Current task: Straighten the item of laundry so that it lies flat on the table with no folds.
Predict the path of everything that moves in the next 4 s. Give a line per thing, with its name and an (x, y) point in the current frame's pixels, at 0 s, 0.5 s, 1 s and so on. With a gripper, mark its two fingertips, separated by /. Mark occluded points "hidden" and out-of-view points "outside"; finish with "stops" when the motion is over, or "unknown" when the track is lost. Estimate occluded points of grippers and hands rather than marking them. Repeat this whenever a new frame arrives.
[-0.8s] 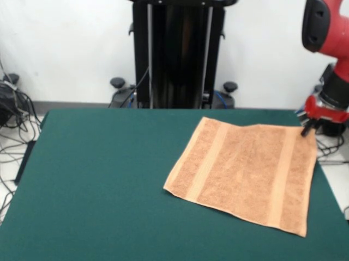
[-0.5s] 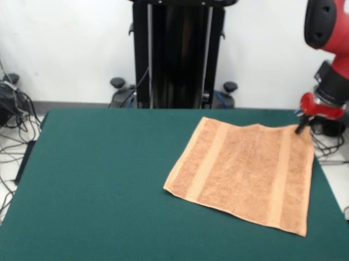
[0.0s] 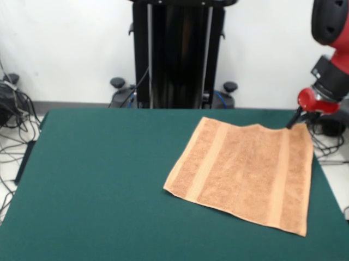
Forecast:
red and black robot gripper: (288, 127)/(296, 128) (287, 126)/(303, 129) (302, 107)/(318, 110) (318, 89)/(333, 93) (328, 86)/(344, 91) (323, 90)/(341, 93) (312, 96)/(333, 97) (297, 108)/(319, 107) (285, 113)/(308, 113)

